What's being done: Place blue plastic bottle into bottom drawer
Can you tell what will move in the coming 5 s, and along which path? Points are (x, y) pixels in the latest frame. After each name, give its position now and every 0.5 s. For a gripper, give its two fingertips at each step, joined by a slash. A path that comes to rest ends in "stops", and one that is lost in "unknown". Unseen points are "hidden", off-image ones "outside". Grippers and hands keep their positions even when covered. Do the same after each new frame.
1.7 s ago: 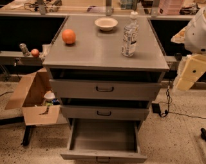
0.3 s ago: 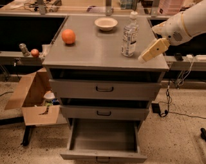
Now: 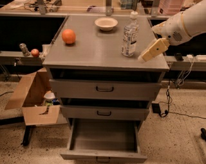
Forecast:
clear plastic bottle with white cap: (130, 36) (130, 36) (130, 36) (130, 36) (130, 36) (129, 36) (128, 36) (126, 36) (124, 37) (124, 48) (127, 67)
robot gripper with yellow fingers: (140, 60)/(152, 29) (138, 54)/(153, 24) (134, 49)/(152, 21) (130, 45)/(148, 20) (124, 43)/(143, 20) (123, 40)/(135, 24) (121, 37)/(127, 27) (119, 38)/(125, 27) (118, 40)/(124, 28) (119, 53)/(124, 37) (123, 73)/(126, 56)

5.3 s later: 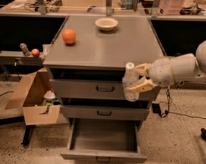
clear plastic bottle with white cap: (131, 83) (133, 92) (133, 96) (135, 110) (135, 127) (132, 129) (128, 132) (126, 136) (124, 138) (122, 139) (122, 140)
robot gripper with yellow fingers: (127, 89)/(129, 71) (128, 98)/(130, 81) (127, 102)/(129, 85) (129, 116)/(130, 99) (129, 130)/(131, 117) (126, 132)/(129, 120) (122, 134)/(125, 123) (120, 137)/(123, 127) (118, 139)/(121, 130) (117, 140)/(120, 132) (116, 140)/(119, 132)

